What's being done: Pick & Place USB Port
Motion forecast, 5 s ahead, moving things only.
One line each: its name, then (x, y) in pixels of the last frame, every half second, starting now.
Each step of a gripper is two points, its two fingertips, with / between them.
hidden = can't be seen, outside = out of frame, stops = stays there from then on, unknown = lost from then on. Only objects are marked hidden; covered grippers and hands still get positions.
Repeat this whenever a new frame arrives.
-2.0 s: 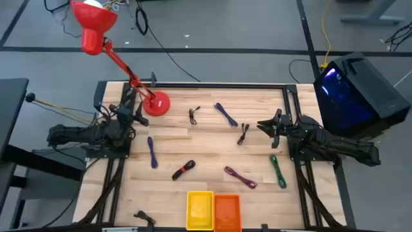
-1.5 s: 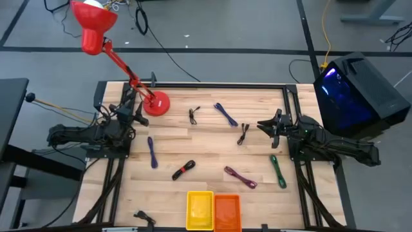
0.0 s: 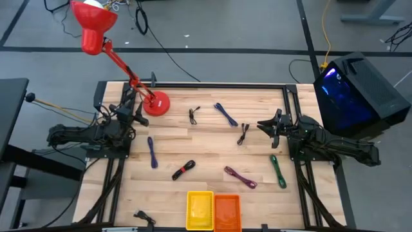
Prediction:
robot's left gripper: (135, 99)/(142, 101) (138, 99)/(143, 101) (150, 105)/(154, 110) (156, 112)/(160, 116) (152, 126)/(157, 131) (143, 143)/(147, 147) (147, 147)/(152, 151) (151, 148)/(156, 151) (154, 148)/(159, 151) stops
robot's right gripper: (257, 126)/(257, 123) (261, 120)/(261, 117) (277, 99)/(278, 97) (269, 103)/(270, 100) (264, 105)/(265, 103) (263, 106)/(264, 103) (261, 107)/(262, 105) stops

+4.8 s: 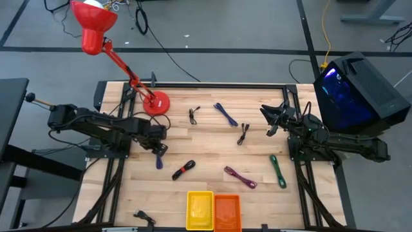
blue bundled cable: (158, 153) (157, 152) (156, 150) (168, 151) (186, 158) (190, 179) (202, 193) (200, 198) (199, 203) (200, 205) (202, 207)
robot's left gripper: (153, 149)/(159, 152) (153, 150)/(159, 153) (155, 149)/(156, 150) (170, 139)/(170, 140) (191, 161)/(191, 162) (192, 180)/(192, 181) (207, 197)/(207, 198) (203, 198)/(203, 199) (200, 202)/(201, 202) (201, 202)/(202, 204) (203, 198)/(205, 203)

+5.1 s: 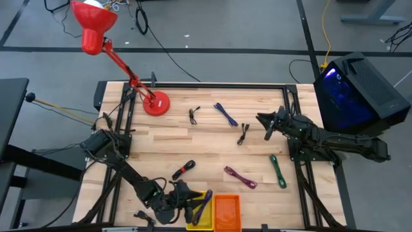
blue bundled cable: (226, 115) (226, 115) (226, 115) (225, 116) (224, 117) (223, 119) (213, 108) (211, 123) (216, 122) (216, 127) (216, 128)
robot's left gripper: (204, 194)/(206, 199) (206, 166)/(209, 173) (201, 154)/(204, 161) (200, 153)/(204, 160) (200, 153)/(203, 159) (200, 153)/(203, 159) (203, 135)/(207, 141) (221, 127)/(224, 135) (220, 124)/(223, 131) (221, 121)/(224, 129) (222, 125)/(223, 126)
robot's right gripper: (255, 117)/(257, 114) (247, 113)/(249, 106) (226, 115)/(229, 108) (228, 122)/(231, 117) (229, 123)/(231, 118) (228, 121)/(228, 121) (219, 109)/(219, 108) (220, 128)/(220, 128) (224, 125)/(224, 125) (224, 133)/(224, 133) (225, 129)/(225, 129)

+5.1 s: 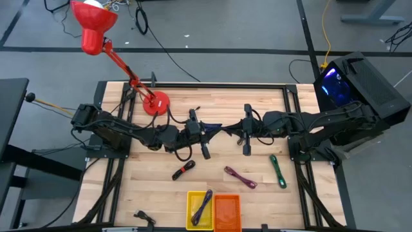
blue bundled cable: (216, 128) (212, 131) (187, 168) (187, 200) (190, 203) (194, 205) (195, 206) (196, 207) (196, 208) (198, 208) (199, 206)
robot's left gripper: (222, 125)/(223, 126) (219, 130)/(219, 131) (192, 168)/(192, 169) (191, 199)/(191, 200) (196, 199)/(197, 200) (198, 204)/(198, 205) (199, 205)/(199, 206) (199, 207)/(199, 209) (199, 207)/(200, 210) (200, 203)/(202, 209) (199, 194)/(200, 201)
robot's right gripper: (225, 129)/(225, 129) (229, 119)/(231, 113) (240, 106)/(243, 100) stops

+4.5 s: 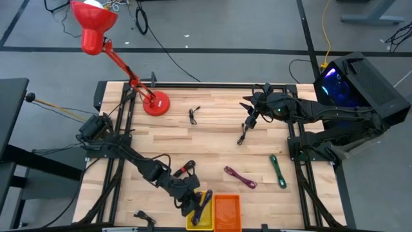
robot's left gripper: (200, 203)/(202, 209) (199, 194)/(200, 201) (201, 175)/(202, 183) (198, 156)/(200, 164) stops
robot's right gripper: (240, 103)/(243, 98) (240, 104)/(243, 99) (245, 129)/(247, 124) (247, 170)/(248, 165) (255, 179)/(256, 175) (254, 178)/(255, 174) (248, 176)/(249, 172) (251, 181)/(252, 177) stops

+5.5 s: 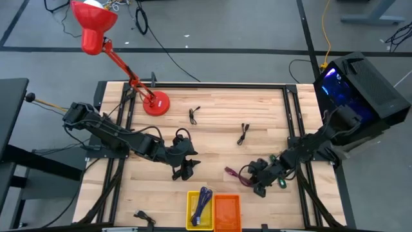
maroon bundled cable: (241, 178) (238, 180) (232, 144) (231, 125) (225, 130) (225, 128) (220, 131) (217, 138) (211, 157) (206, 175) (204, 191)
robot's left gripper: (198, 154)/(200, 161) (198, 154)/(200, 161) (203, 147)/(206, 155) (216, 122)/(219, 130) (218, 120)/(221, 127) (221, 124)/(222, 133) (221, 126)/(222, 132) (221, 128)/(221, 129) (218, 141)/(218, 142) (202, 182)/(202, 183) (203, 202)/(203, 203)
robot's right gripper: (249, 186)/(249, 181) (247, 183)/(247, 182) (239, 149)/(239, 149) (235, 133)/(235, 133) (230, 136)/(230, 136) (230, 136)/(230, 136) (224, 138)/(224, 138) (224, 137)/(224, 136) (230, 133)/(230, 129) (239, 123)/(241, 118) (239, 124)/(241, 119)

